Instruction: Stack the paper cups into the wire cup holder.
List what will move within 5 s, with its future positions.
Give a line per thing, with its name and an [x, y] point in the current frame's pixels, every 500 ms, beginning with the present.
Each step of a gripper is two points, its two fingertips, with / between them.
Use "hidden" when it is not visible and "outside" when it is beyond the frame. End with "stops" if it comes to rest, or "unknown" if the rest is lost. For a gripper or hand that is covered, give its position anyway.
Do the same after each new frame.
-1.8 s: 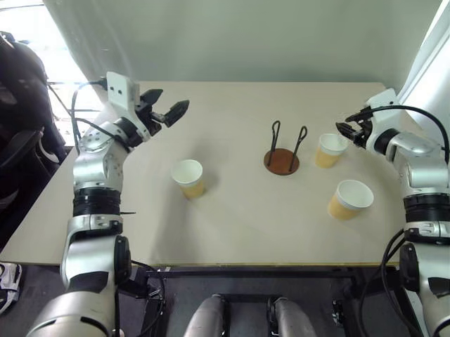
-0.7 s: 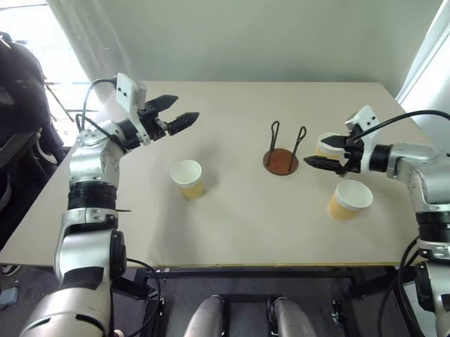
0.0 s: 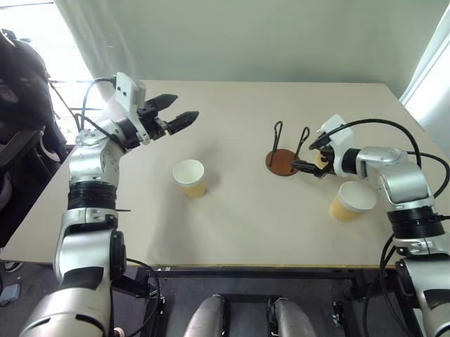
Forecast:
wire cup holder with wooden base: [285, 153] [285, 153] [283, 152] [276, 155] [267, 165] [272, 171] [275, 174] [273, 176] stops
left gripper: [179, 96]/[199, 112] [177, 95]/[198, 111] [177, 93]/[199, 109] [177, 91]/[199, 108] [179, 92]/[200, 108] [180, 91]/[201, 107] [181, 91]/[202, 106] [181, 91]/[202, 106] [181, 91]/[202, 106] [187, 110]/[199, 130] [198, 133]/[200, 159]
right gripper: [309, 147]/[290, 163] [301, 147]/[284, 162] [293, 149]/[284, 158] [283, 154]/[282, 157] [277, 161]/[275, 164] [281, 167]/[280, 170] [284, 171]/[282, 174] [282, 173]/[280, 176] [281, 170]/[278, 182] [288, 163]/[284, 183] [307, 152]/[304, 175]

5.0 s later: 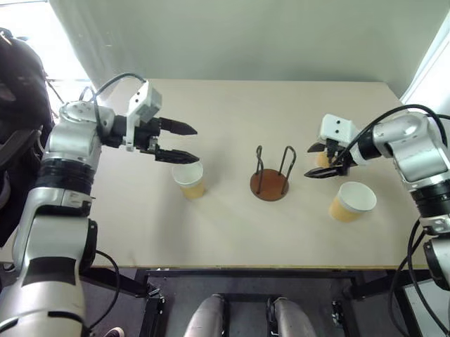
left gripper: [198, 133]/[200, 159] [193, 131]/[194, 159] [185, 145]/[182, 175] [182, 153]/[173, 183] [181, 158]/[166, 186] [180, 165]/[164, 192] [181, 167]/[165, 194] [183, 168]/[166, 194] [183, 168]/[165, 195] [182, 170]/[164, 196] [177, 178]/[168, 190]
right gripper: [307, 152]/[304, 175] [314, 140]/[312, 166] [307, 133]/[308, 162] [306, 130]/[309, 160] [314, 133]/[317, 163] [320, 141]/[322, 168] [323, 144]/[324, 169] [324, 142]/[324, 167] [323, 138]/[323, 163] [321, 134]/[321, 159] [321, 133]/[321, 159]

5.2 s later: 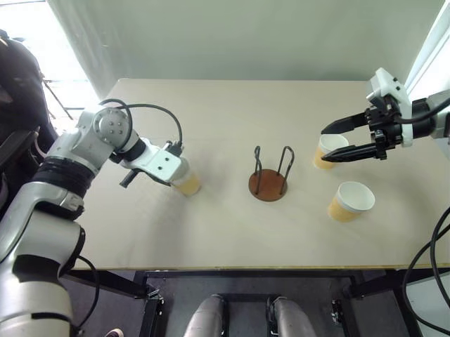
yellow paper cup: [182, 176] [199, 160] [221, 138] [245, 132] [268, 125] [278, 131] [277, 148] [277, 165] [276, 172] stops
yellow paper cup: [352, 201] [352, 201] [352, 201] [355, 202] stops
left gripper: [174, 183]/[171, 186] [192, 166]/[189, 170] [214, 145]/[212, 149] [237, 139]/[234, 143] [259, 133]/[256, 137] [270, 131]/[264, 140] [274, 130]/[261, 148] [278, 129]/[258, 156] [277, 122]/[259, 152] [251, 115]/[244, 145] [246, 111]/[242, 142]
right gripper: [321, 133]/[321, 159] [323, 124]/[324, 151] [326, 114]/[328, 143] [331, 114]/[332, 143] [336, 114]/[336, 143] [337, 115]/[338, 143] [337, 115]/[338, 143] [337, 115]/[338, 143] [337, 121]/[338, 148] [337, 134]/[339, 160] [339, 141]/[341, 165]

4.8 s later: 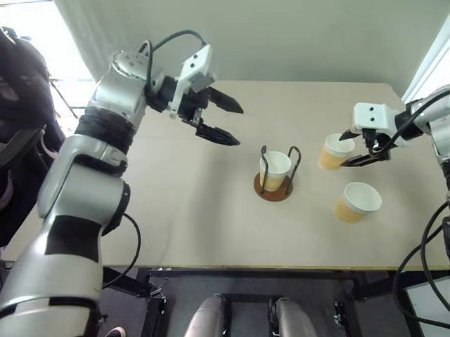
yellow paper cup: [337, 152] [335, 151] [335, 151] [335, 149] [334, 151] [333, 139] [319, 121] [300, 118] [289, 131] [286, 140] [283, 150]
left gripper: [244, 112]/[240, 143] [248, 109]/[245, 140] [250, 108]/[246, 139] [248, 110]/[244, 140] [240, 113]/[237, 142] [233, 118]/[231, 146] [232, 123]/[230, 150] stops
right gripper: [339, 140]/[340, 165] [340, 142]/[342, 165] [339, 144]/[342, 164] [338, 147]/[340, 157] [338, 156]/[339, 159] [339, 145]/[341, 149] [328, 129]/[327, 134] [311, 125]/[310, 132] [301, 138]/[300, 145] [298, 147]/[298, 154] [295, 153]/[297, 161]

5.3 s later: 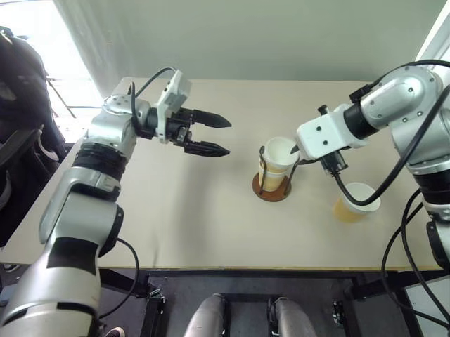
left gripper: [232, 126]/[230, 152] [232, 125]/[230, 152] [232, 125]/[230, 153] [232, 125]/[230, 153] [233, 124]/[231, 152] [235, 122]/[233, 151] [236, 123]/[233, 150] [234, 130]/[230, 159] [234, 136]/[227, 166] [234, 137]/[227, 168] [235, 138]/[227, 170]
right gripper: [290, 153]/[295, 164] [282, 147]/[290, 168] [292, 156]/[299, 177] [314, 160]/[323, 191] [333, 170]/[345, 208] [348, 186]/[363, 224] [361, 191]/[376, 227] [360, 195]/[376, 230] [358, 196]/[374, 232] stops

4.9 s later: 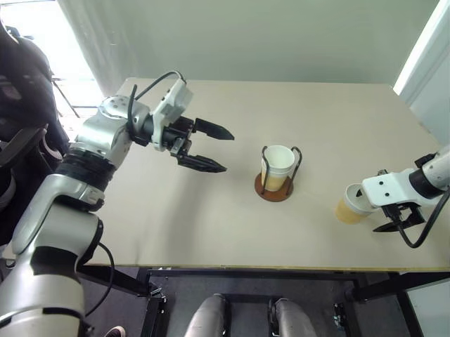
yellow paper cup: [358, 202] [358, 202] [358, 202] [356, 202] [355, 201] [343, 169] [319, 119] [291, 122] [285, 137] [283, 140] [288, 143]
right gripper: [356, 196]/[373, 231] [356, 196]/[373, 231] [356, 196]/[373, 231] [357, 201]/[368, 225] [358, 206]/[363, 218] [349, 178]/[350, 183] [327, 129]/[325, 137] [301, 131]/[299, 140] [294, 144]/[293, 153] [293, 147]/[291, 156] [297, 150]/[295, 157]

